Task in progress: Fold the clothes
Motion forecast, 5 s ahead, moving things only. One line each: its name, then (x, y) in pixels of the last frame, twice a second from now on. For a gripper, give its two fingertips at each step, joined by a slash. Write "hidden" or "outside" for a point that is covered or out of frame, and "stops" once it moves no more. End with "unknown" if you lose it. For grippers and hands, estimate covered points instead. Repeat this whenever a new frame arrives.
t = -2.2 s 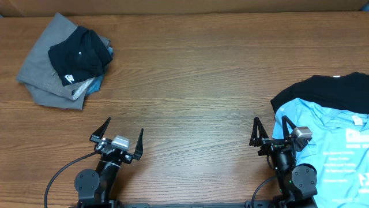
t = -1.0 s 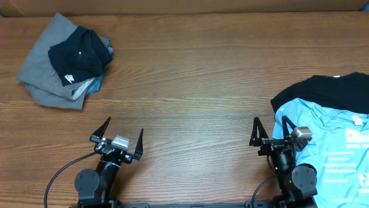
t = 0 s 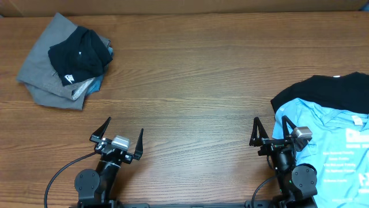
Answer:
light blue T-shirt: (335, 152) (335, 152) (335, 152) (335, 152) (335, 152) (335, 152) (335, 152) (335, 152) (335, 152) (336, 153) (334, 136)
robot's left gripper: (111, 118)/(141, 129) (111, 118)/(141, 129) (111, 118)/(141, 129) (117, 117)/(147, 130) (108, 118)/(140, 128) (103, 99)/(134, 100) (110, 103)/(138, 101) stops
robot's right gripper: (256, 119)/(283, 118) (256, 119)/(283, 118) (256, 119)/(283, 118) (243, 126)/(268, 118) (235, 135)/(256, 123) (237, 91)/(265, 91) (279, 85)/(303, 102) (316, 98)/(327, 116) (314, 109)/(324, 125) (326, 114)/(328, 118) (328, 86)/(328, 86)

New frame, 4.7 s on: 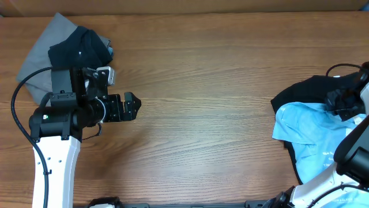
light blue T-shirt: (337, 153) (332, 124) (303, 124) (275, 125) (267, 125) (267, 125) (249, 126) (229, 128) (225, 128) (225, 128) (218, 123)
robot's left gripper: (112, 105)/(139, 102) (112, 105)/(139, 102) (107, 94)/(136, 93) (134, 93)/(162, 99) (158, 102)/(178, 108) (172, 120)/(173, 120) (147, 88)/(148, 88) (84, 96)/(100, 93) (136, 58)/(154, 62) (181, 58)/(198, 67) (191, 63)/(197, 66)
robot's right gripper: (328, 110)/(328, 110) (316, 57)/(316, 57) (194, 55)/(206, 52) (241, 32)/(258, 33) (253, 49)/(272, 51) (256, 48)/(277, 50) (261, 45)/(283, 48) (265, 43)/(291, 48) (283, 47)/(306, 61) (278, 54)/(302, 68) (277, 60)/(301, 74)

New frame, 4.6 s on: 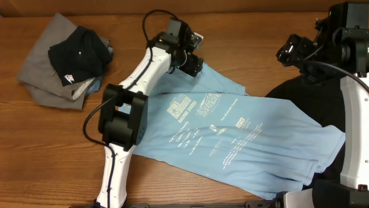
light blue T-shirt: (225, 128) (216, 122) (207, 116) (195, 116) stops
large black garment: (325, 129) (325, 129) (325, 129) (325, 129) (325, 129) (325, 129) (332, 138) (339, 146) (339, 146) (340, 148) (347, 158)
robot's left gripper: (184, 58)/(201, 67) (194, 65)/(194, 65) (147, 24)/(147, 24) (125, 27)/(125, 27) (99, 10)/(116, 5) (133, 31)/(147, 30) (140, 40)/(153, 40) (139, 42)/(154, 43) (138, 45)/(154, 46) stops
robot's right gripper: (277, 57)/(302, 71) (277, 60)/(301, 74) (279, 59)/(305, 73) (275, 64)/(300, 77) (292, 74)/(309, 88) (282, 90)/(296, 102) (333, 112)/(336, 116) outside (334, 88)/(342, 99) (304, 119)/(314, 131) (350, 130)/(354, 145)

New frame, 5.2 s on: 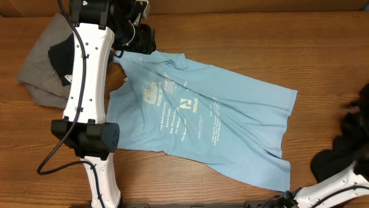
light blue T-shirt: (195, 116) (195, 116) (195, 116) (195, 115) (213, 98) (236, 77) (225, 84) (225, 84) (225, 84) (216, 90) (215, 91)
robot's left gripper: (137, 47)/(155, 48) (125, 41)/(148, 44) (110, 49)/(139, 54) (107, 50)/(138, 56) (107, 48)/(138, 54) (102, 49)/(135, 55) (115, 81)/(140, 84) (137, 127)/(154, 127) (151, 142)/(151, 142) (123, 126)/(123, 126) (125, 94)/(141, 90)
robot's right gripper: (337, 103)/(342, 119) (296, 85)/(311, 97) (291, 93)/(304, 103) (289, 90)/(291, 92) (305, 40)/(305, 40) outside/(352, 15) (320, 31)/(338, 54) (302, 50)/(323, 71) (298, 60)/(318, 81) (287, 87)/(308, 107) (284, 94)/(305, 113)

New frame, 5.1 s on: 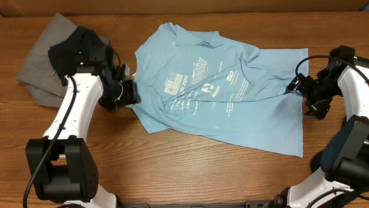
light blue T-shirt: (216, 91) (216, 91) (216, 91) (213, 94) (210, 97) (209, 98) (209, 98) (205, 102) stops
robot's left gripper: (126, 104)/(140, 100) (147, 126)/(162, 129) (149, 131)/(153, 131) (158, 165)/(158, 165) (154, 175)/(165, 174) (131, 149)/(144, 147) (129, 163)/(136, 161) (137, 182)/(139, 182) (130, 137)/(141, 134) (124, 123)/(132, 121) (102, 137)/(102, 137)

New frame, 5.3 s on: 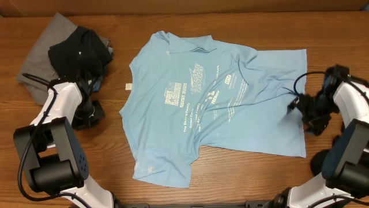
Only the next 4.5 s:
light blue T-shirt: (205, 102) (206, 103) (219, 107) (221, 107) (221, 107) (207, 112) (198, 114) (198, 114) (198, 113) (195, 110)
robot's left gripper: (92, 127)/(93, 126) (113, 117)/(120, 115) (116, 116)/(124, 113) (125, 115)/(140, 114) (129, 120)/(129, 120) (97, 131)/(98, 131) (99, 120)/(102, 118) (143, 79)/(144, 79) (154, 77)/(154, 77) (150, 55)/(150, 55)
robot's right gripper: (288, 115)/(305, 132) (294, 136)/(298, 141) (336, 140)/(336, 140) (338, 142)/(338, 143) (336, 140)/(337, 140) (327, 139)/(329, 141) (316, 113)/(324, 126) (288, 78)/(298, 87) (293, 71)/(305, 81) (289, 72)/(301, 81)

